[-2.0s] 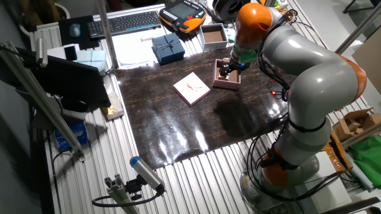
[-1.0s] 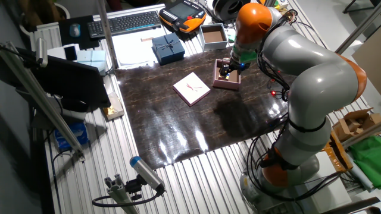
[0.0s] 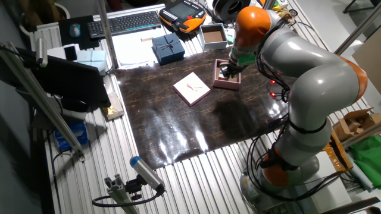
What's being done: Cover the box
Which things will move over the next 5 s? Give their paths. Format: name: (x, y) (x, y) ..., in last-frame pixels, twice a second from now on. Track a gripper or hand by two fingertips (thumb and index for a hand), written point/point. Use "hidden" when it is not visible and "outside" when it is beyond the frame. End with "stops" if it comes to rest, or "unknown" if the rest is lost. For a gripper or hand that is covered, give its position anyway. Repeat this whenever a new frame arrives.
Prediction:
human hand: outside outside outside (131, 8)/(124, 11) (132, 8)/(126, 11) (130, 8)/(125, 11) (130, 8)/(125, 11) (129, 8)/(124, 11) (138, 7)/(132, 9) outside outside
gripper: (226, 78)/(231, 77) (225, 78)/(225, 78) (222, 79)/(222, 79) (219, 79)/(219, 79) (217, 79)/(217, 79) (214, 80)/(214, 80) (212, 81)/(212, 81) (211, 82)/(211, 82) (211, 82)/(211, 82) (210, 82)/(210, 82) (205, 84)/(205, 84)

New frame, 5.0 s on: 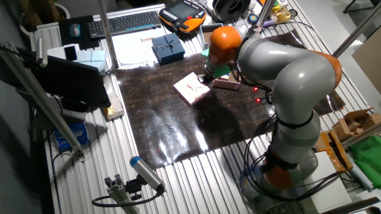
gripper: (205, 83)/(205, 83) (197, 86)/(197, 86) (194, 86)/(194, 86) (191, 86)/(194, 85) (190, 87)/(193, 86) (189, 88)/(193, 86) (189, 89)/(193, 87) (189, 88)/(192, 87) (190, 88)/(191, 87) (191, 87)/(191, 87) (193, 85)/(193, 85)

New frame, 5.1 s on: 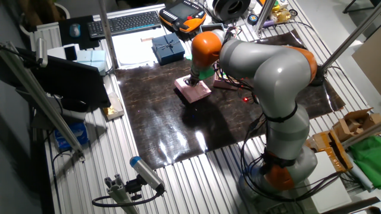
pink box lid with ribbon: (193, 87) (196, 84) (201, 78) (207, 76) (213, 77) (216, 78) (217, 78) (217, 78) (217, 78) (224, 76) (229, 74)
gripper: (193, 84)/(193, 84) (197, 81)/(197, 80) (202, 75)/(202, 75) (209, 73)/(209, 73) (214, 74)/(215, 74) (217, 76)/(217, 76) (217, 76)/(217, 76) (217, 76)/(217, 76) (217, 76)/(217, 76) (225, 73)/(225, 73) (230, 72)/(231, 72)

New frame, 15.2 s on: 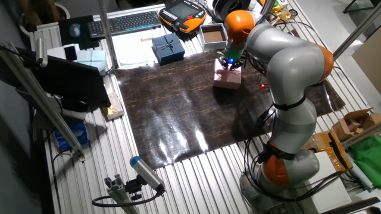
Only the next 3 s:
human hand: outside outside outside outside (123, 8)/(129, 11) (129, 12)/(135, 16) (133, 16)/(140, 19)
gripper: (226, 69)/(229, 69) (230, 68)/(231, 69) (234, 67)/(234, 67) (234, 65)/(234, 65) (231, 65)/(231, 65) (228, 67)/(228, 67) (229, 68)/(229, 68)

